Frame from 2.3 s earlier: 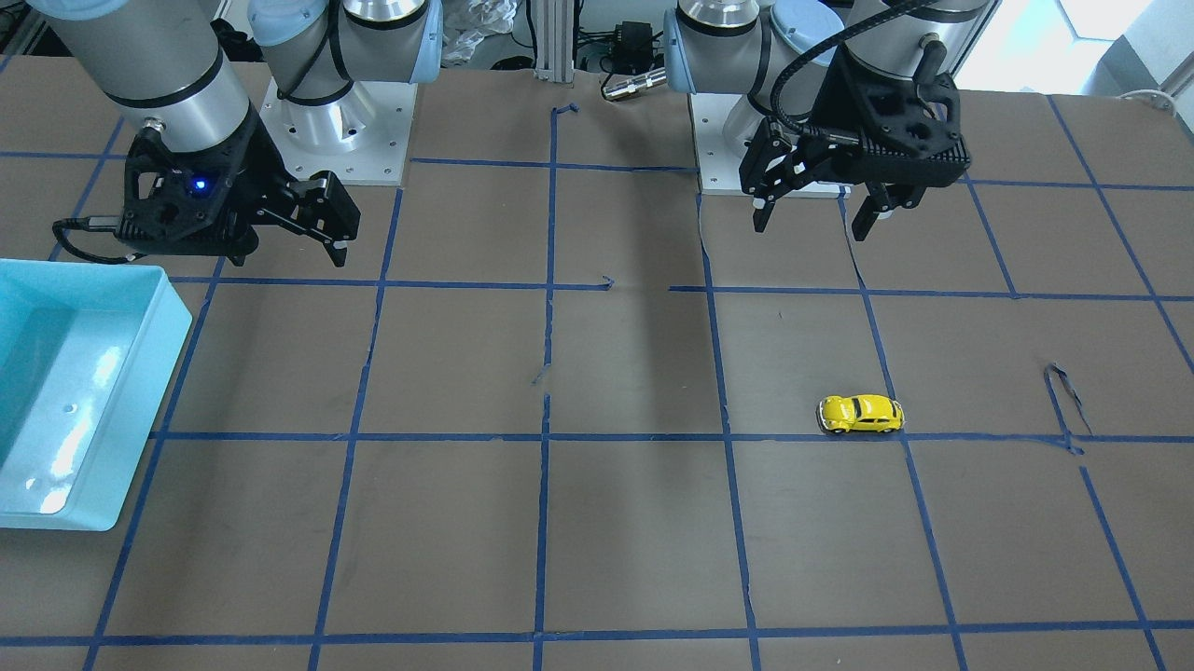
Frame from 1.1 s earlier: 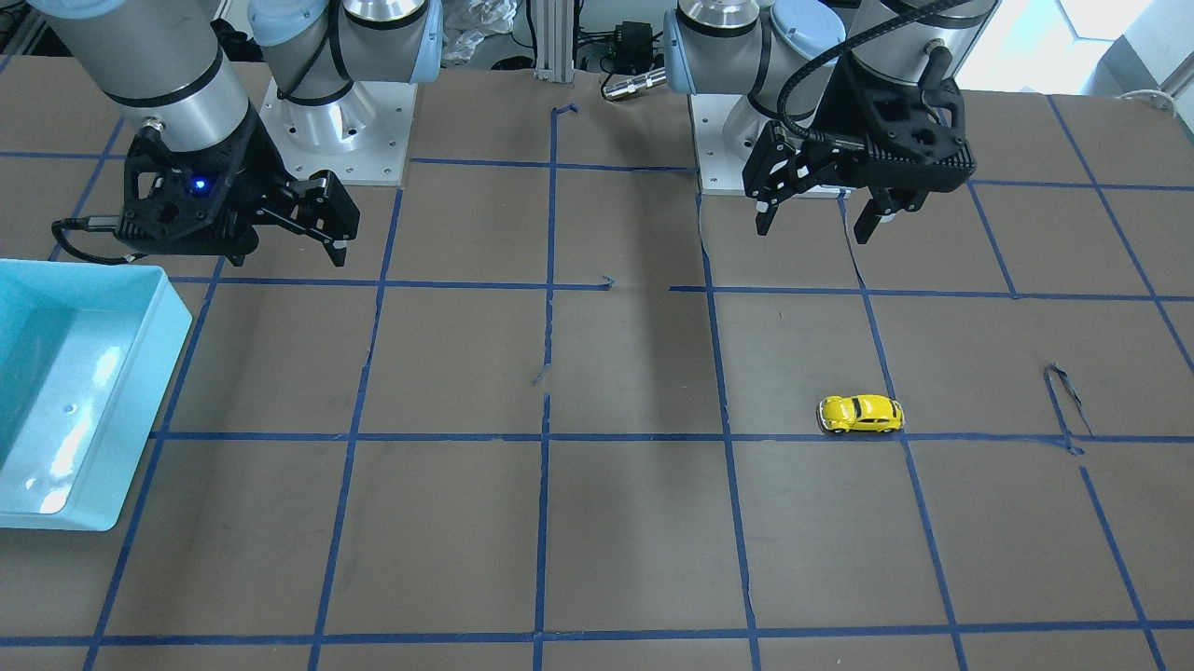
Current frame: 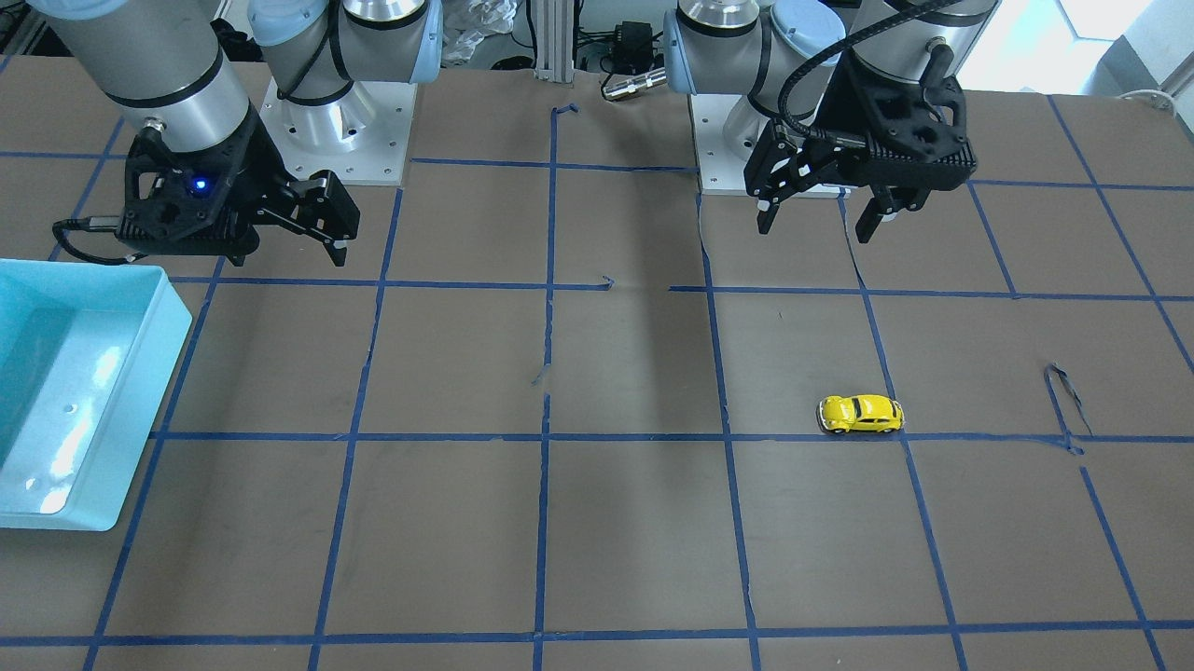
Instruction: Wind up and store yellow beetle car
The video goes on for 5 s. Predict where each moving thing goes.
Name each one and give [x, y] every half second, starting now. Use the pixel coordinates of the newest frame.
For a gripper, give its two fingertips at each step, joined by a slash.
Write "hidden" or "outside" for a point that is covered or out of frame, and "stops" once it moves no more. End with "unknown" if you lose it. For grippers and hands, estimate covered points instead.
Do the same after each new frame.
robot's left gripper: [857, 235]/[768, 226] [856, 235]/[767, 225] [856, 235]/[767, 225] [856, 235]/[767, 225] [856, 235]/[767, 225] [859, 238]/[770, 227] [854, 282]/[777, 244] [851, 368]/[805, 311] [864, 421]/[840, 359] [865, 437]/[853, 377] [877, 437]/[865, 380]

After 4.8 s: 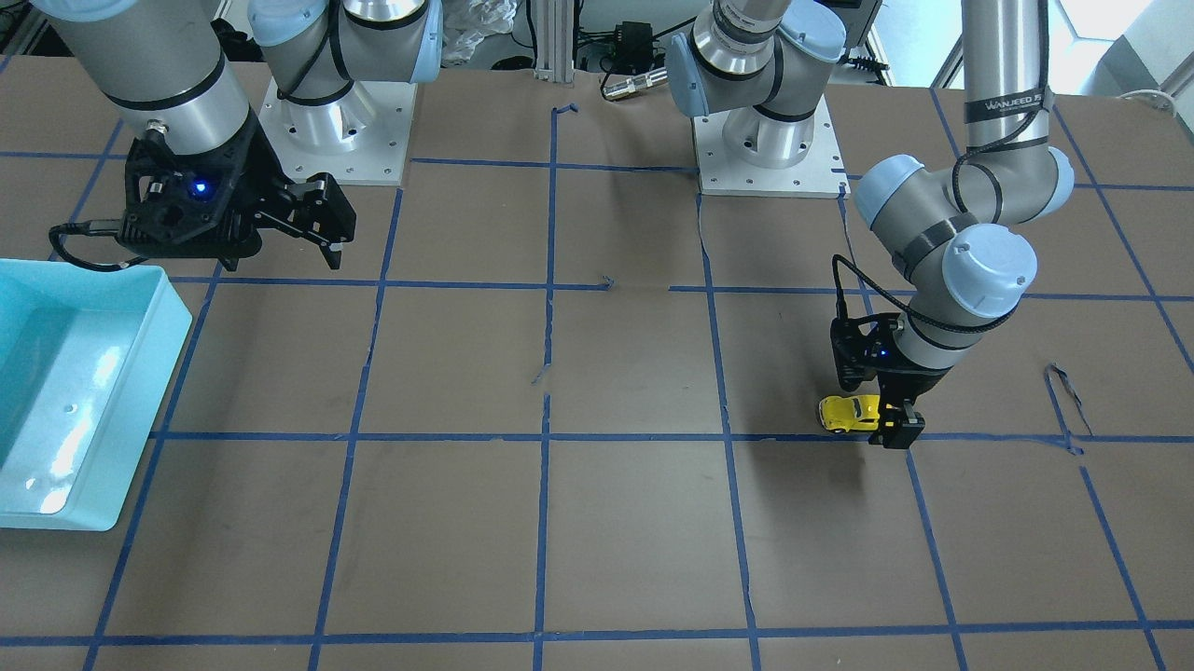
yellow beetle toy car: [860, 414] [860, 414] [860, 414] [860, 415] [862, 416] [865, 416] [871, 418] [876, 419] [884, 419] [891, 419] [901, 419]
robot's left gripper: [871, 438]/[859, 380] [880, 437]/[866, 380] [874, 434]/[862, 385] [867, 423]/[861, 399] [867, 424]/[861, 399] [872, 424]/[866, 399] [878, 425]/[872, 400] [884, 428]/[877, 403] [890, 429]/[883, 404] [897, 428]/[890, 403] [905, 428]/[898, 404]

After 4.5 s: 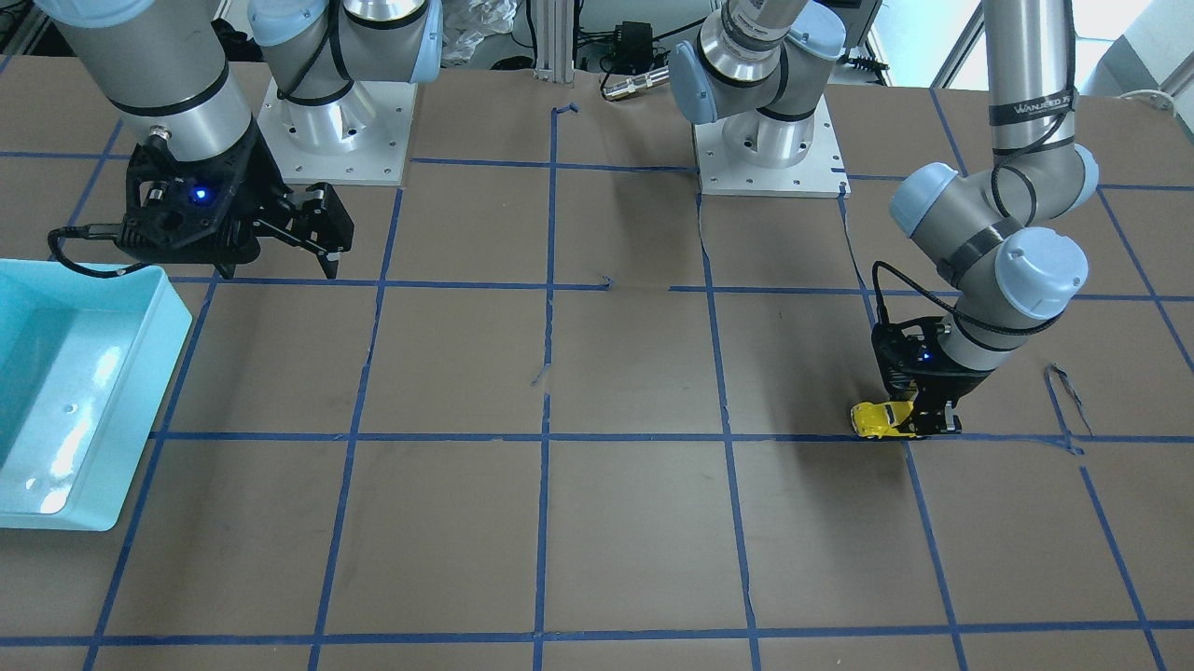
yellow beetle toy car: [892, 419] [901, 419] [913, 419] [920, 419] stops
robot's left gripper: [898, 428]/[891, 403] [906, 429]/[899, 404] [920, 430]/[913, 405] [931, 428]/[924, 403] [933, 428]/[925, 402] [941, 439]/[924, 383] [943, 439]/[925, 383] [945, 440]/[927, 383] [955, 437]/[937, 379] [980, 416]/[959, 353] [984, 411]/[960, 346]

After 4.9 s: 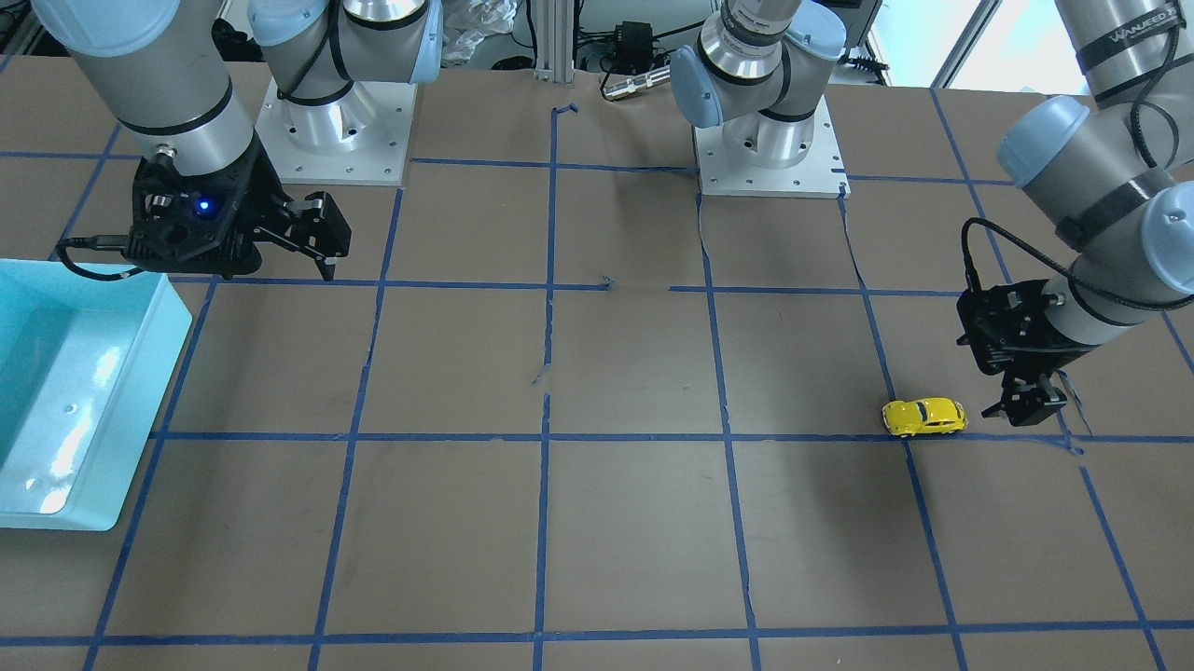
yellow beetle toy car: [923, 416] [923, 416] [919, 416] [859, 420] [798, 425] [691, 434] [552, 445] [503, 449] [496, 449] stops
robot's left gripper: [984, 410]/[961, 345] [986, 413]/[966, 349] [973, 416]/[957, 353] [957, 408]/[944, 347] [959, 406]/[944, 345] [967, 407]/[940, 344] [933, 385]/[880, 323] [840, 326]/[761, 287] [808, 269]/[721, 245] [809, 247]/[721, 227] [824, 230]/[736, 212]
robot's right gripper: [327, 273]/[236, 271] [327, 272]/[236, 271] [327, 272]/[237, 271] [327, 272]/[237, 271] [327, 272]/[236, 271] [327, 273]/[236, 271] [327, 274]/[236, 273] [330, 278]/[238, 280] [351, 315]/[263, 344] [420, 344]/[358, 394] [462, 371]/[425, 429]

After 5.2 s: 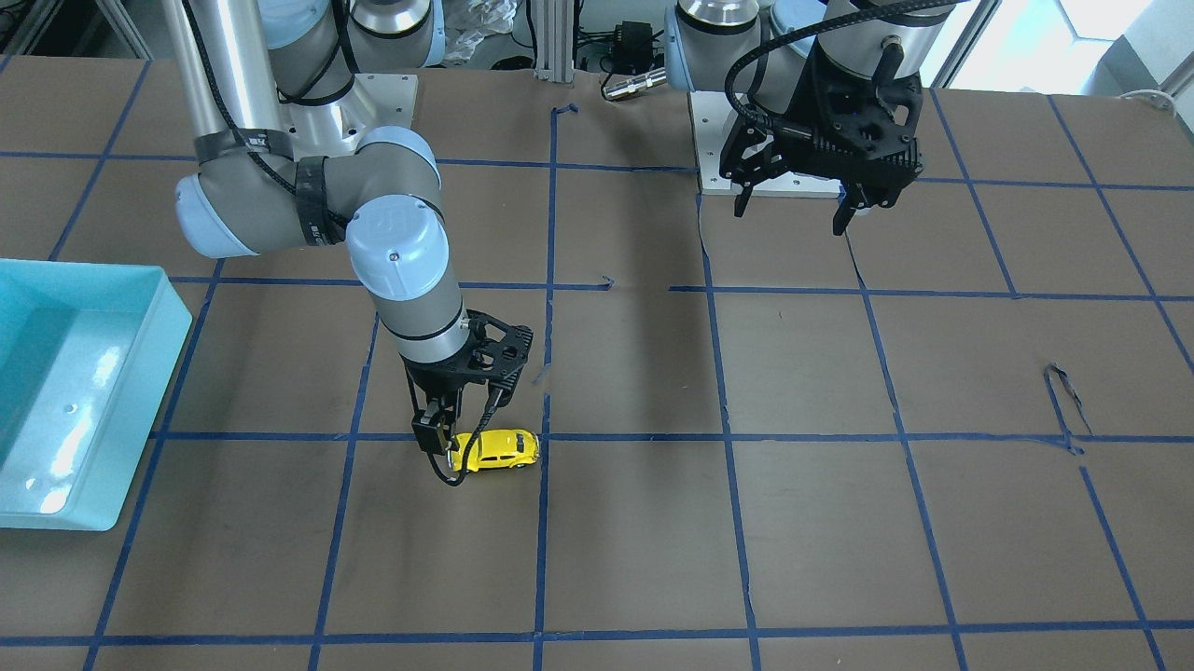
yellow beetle toy car: [493, 449] [493, 449] [493, 450] [493, 451] [481, 463] [311, 434] [118, 399] [25, 373] [22, 373] [50, 389] [62, 403]
robot's right gripper: [476, 380]/[450, 440] [494, 398]/[479, 458] [502, 412]/[488, 473] [501, 427]/[491, 468] [494, 443]/[486, 475] [365, 422]/[346, 457] [136, 383]/[108, 420] outside [30, 354]/[12, 388] [59, 376]/[44, 409] [69, 379]/[46, 424]

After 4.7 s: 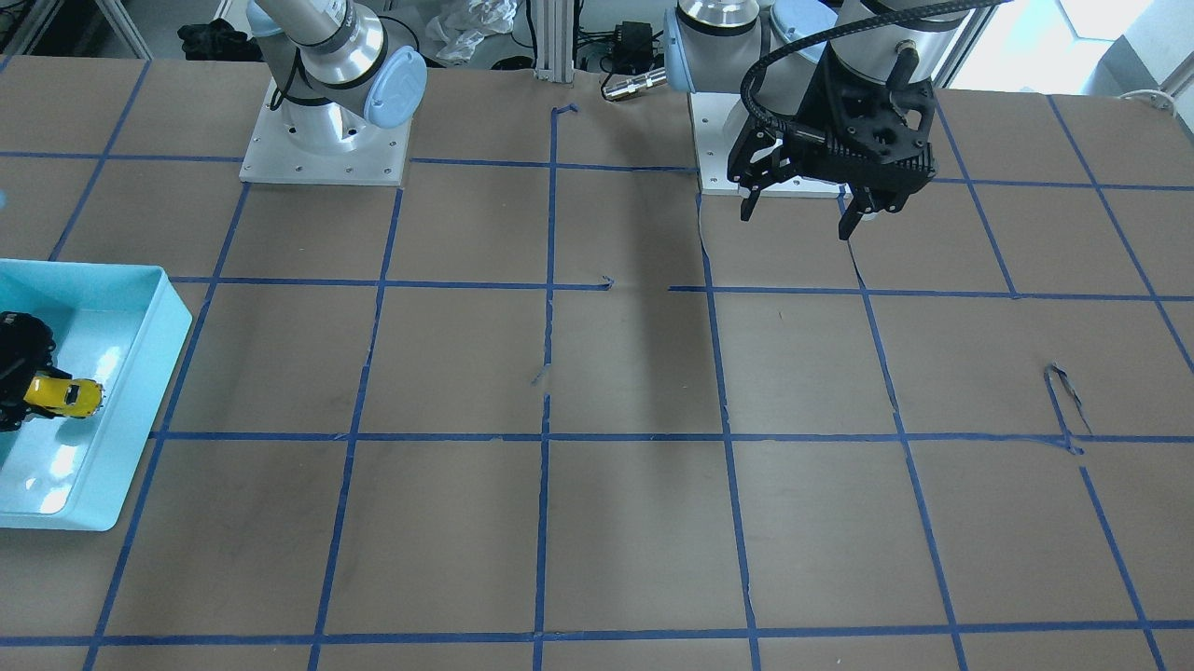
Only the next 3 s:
robot's right gripper: [63, 380]/[49, 413] [62, 365]/[23, 432] [13, 324]/outside [47, 298]/outside [214, 305]/[109, 304] [255, 294]/[156, 281] [305, 272]/[211, 260]

